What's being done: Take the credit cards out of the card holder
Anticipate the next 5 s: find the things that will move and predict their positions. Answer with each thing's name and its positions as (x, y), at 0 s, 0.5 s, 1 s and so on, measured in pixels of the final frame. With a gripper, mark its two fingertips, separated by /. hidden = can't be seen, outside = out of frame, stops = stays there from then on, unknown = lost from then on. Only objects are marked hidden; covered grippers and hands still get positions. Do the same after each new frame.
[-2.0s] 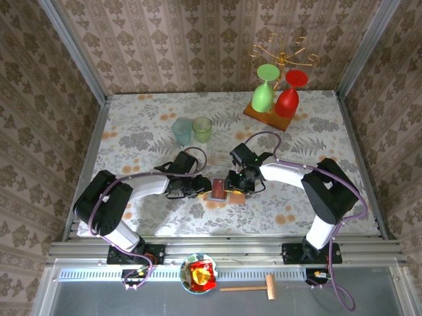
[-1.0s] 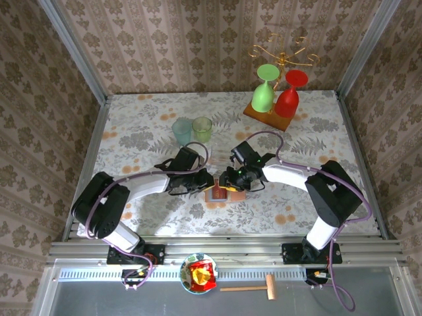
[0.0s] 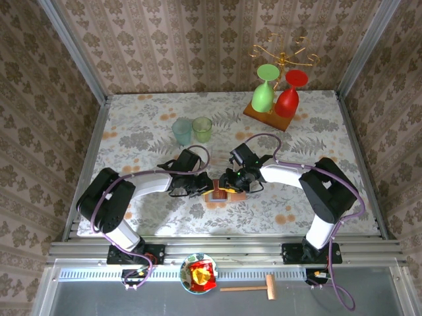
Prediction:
robot's right gripper: (221, 187)/(226, 189) (223, 188)/(229, 190) (225, 187)/(230, 189) (222, 186)/(227, 188) (223, 188)/(228, 189) (223, 186)/(228, 188) (225, 184)/(231, 186) (228, 185)/(233, 187) (227, 186)/(231, 188) (229, 186)/(231, 187) (231, 186)/(232, 186)

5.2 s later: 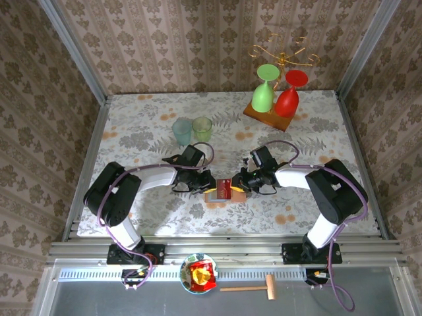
red credit card: (224, 189) (223, 189) (225, 189) (229, 190) stops
robot's left gripper: (213, 189)/(215, 188) (213, 189)/(215, 188) (213, 189)/(215, 188) (212, 189)/(214, 188) (213, 189)/(214, 188) (213, 188)/(214, 187) (213, 188)/(214, 187) (212, 187)/(215, 186) (225, 182)/(225, 182) (228, 188)/(228, 188) (225, 192)/(225, 192)
robot's right gripper: (231, 185)/(233, 186) (229, 186)/(231, 188) (230, 187)/(231, 188) (237, 188)/(237, 188) (240, 186)/(240, 186) (238, 185)/(238, 185) (236, 186)/(239, 187) (237, 186)/(241, 188) (237, 187)/(241, 189) stops

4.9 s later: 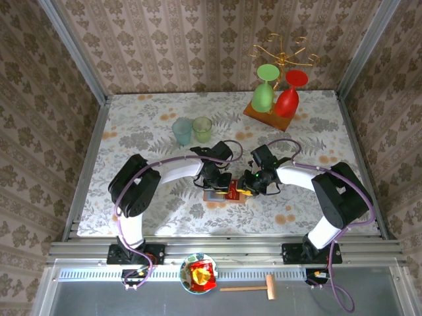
red credit card: (232, 190) (233, 190) (232, 190) (233, 187) (235, 184) (237, 177) (241, 169) (236, 162) (228, 155) stops
robot's left gripper: (225, 192)/(225, 192) (224, 193)/(225, 193) (224, 193)/(225, 193) (223, 193)/(225, 193) (212, 179)/(215, 179) (206, 178)/(210, 176) (203, 189)/(211, 187) (206, 196)/(213, 194) (196, 182)/(203, 179) (188, 175)/(195, 172) (189, 174)/(195, 170)
robot's right gripper: (238, 189)/(242, 191) (237, 188)/(241, 191) (235, 188)/(238, 190) (235, 187)/(236, 188) (238, 185)/(238, 185) (240, 172)/(240, 172) (244, 169)/(244, 169) (241, 162)/(241, 162) (230, 152)/(230, 152) stops

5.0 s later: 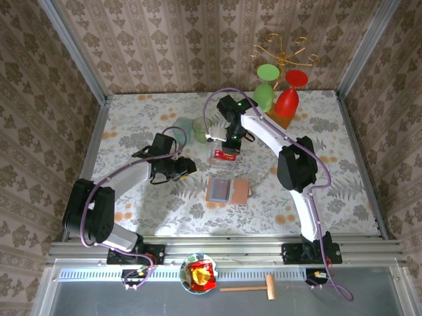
robot's left gripper: (188, 174)/(195, 170) (189, 174)/(196, 170) (189, 174)/(196, 170) (189, 176)/(195, 172) (190, 175)/(196, 172) (190, 175)/(196, 171) (190, 175)/(196, 171) (191, 175)/(197, 171) (191, 175)/(197, 171) (192, 175)/(198, 172) (203, 181)/(209, 178)
robot's right gripper: (227, 153)/(227, 153) (227, 159)/(227, 159) (226, 157)/(226, 155) (224, 150)/(224, 150) (222, 157)/(222, 157) (220, 151)/(220, 151) (223, 154)/(223, 154) (224, 155)/(224, 155) (223, 157)/(223, 157) (225, 156)/(225, 156) (227, 174)/(227, 174)

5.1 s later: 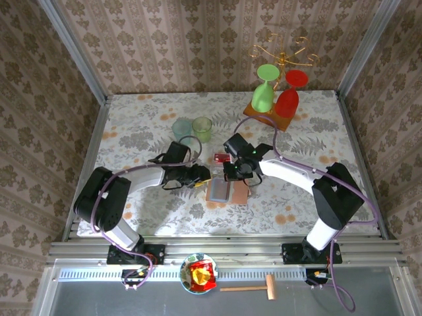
robot's left gripper: (205, 181)/(211, 178) (209, 193)/(215, 190) (210, 192)/(215, 188) (211, 189)/(212, 189) (210, 193)/(211, 193) (209, 195)/(210, 195) (209, 195)/(210, 195) (209, 196)/(210, 195) (208, 196)/(209, 195) (213, 188)/(215, 186) (217, 189)/(220, 187)
robot's right gripper: (228, 176)/(228, 176) (228, 176)/(228, 176) (223, 180)/(225, 180) (217, 184)/(224, 186) (218, 186)/(224, 188) (218, 188)/(225, 190) (221, 190)/(228, 192) stops

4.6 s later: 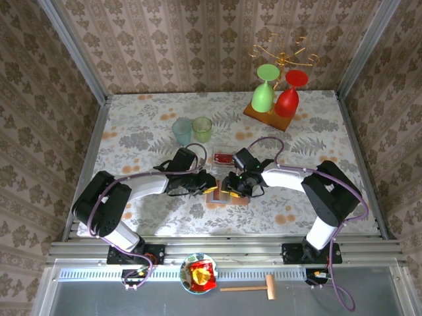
robot's left gripper: (214, 188)/(217, 186) (217, 190)/(220, 188) (221, 186)/(224, 184) (231, 181)/(236, 178) (238, 183)/(243, 180) (237, 181)/(243, 178) (218, 178)/(223, 176) (212, 185)/(217, 183) (209, 191)/(214, 189) stops
robot's right gripper: (224, 190)/(231, 193) (224, 190)/(231, 193) (227, 184)/(234, 187) (242, 184)/(250, 187) (248, 187)/(255, 190) (245, 182)/(252, 185) (228, 182)/(234, 184) (222, 184)/(227, 187) stops

